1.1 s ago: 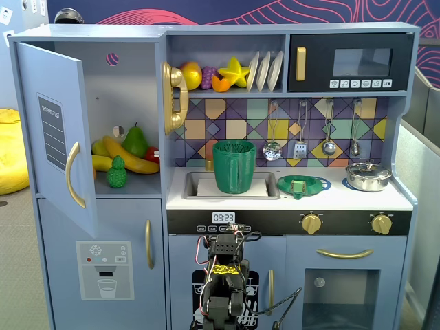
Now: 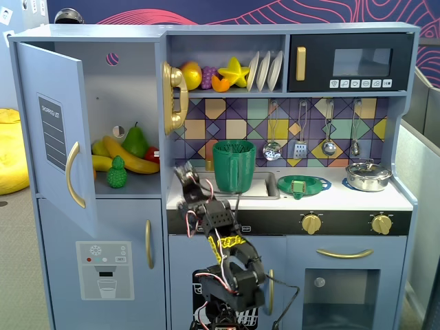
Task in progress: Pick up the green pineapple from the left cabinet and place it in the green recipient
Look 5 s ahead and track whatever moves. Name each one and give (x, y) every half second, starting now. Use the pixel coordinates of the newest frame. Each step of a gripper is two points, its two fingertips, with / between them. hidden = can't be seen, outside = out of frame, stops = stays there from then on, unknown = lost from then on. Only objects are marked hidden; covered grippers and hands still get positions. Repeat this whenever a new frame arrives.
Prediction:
green toy pineapple: (117, 173) (117, 173) (117, 173) (117, 173) (117, 173) (117, 173) (117, 173) (120, 171) (132, 147) (157, 133) hidden
gripper: (190, 208)/(187, 210) (159, 174)/(144, 180) (146, 172)/(125, 178) (139, 171)/(119, 177) (136, 174)/(118, 180) (132, 173)/(115, 177) (131, 176)/(113, 179) (129, 174)/(123, 175) (130, 147)/(125, 151) (201, 112)/(194, 115) (245, 120)/(238, 121)

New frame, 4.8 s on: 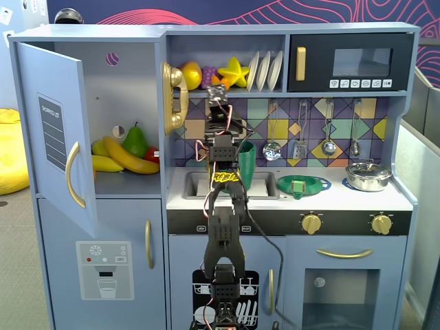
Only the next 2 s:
gripper: (233, 111)/(226, 112) (253, 134)/(240, 135) (244, 135)/(229, 136) (244, 258)/(232, 257) (238, 305)/(233, 305)

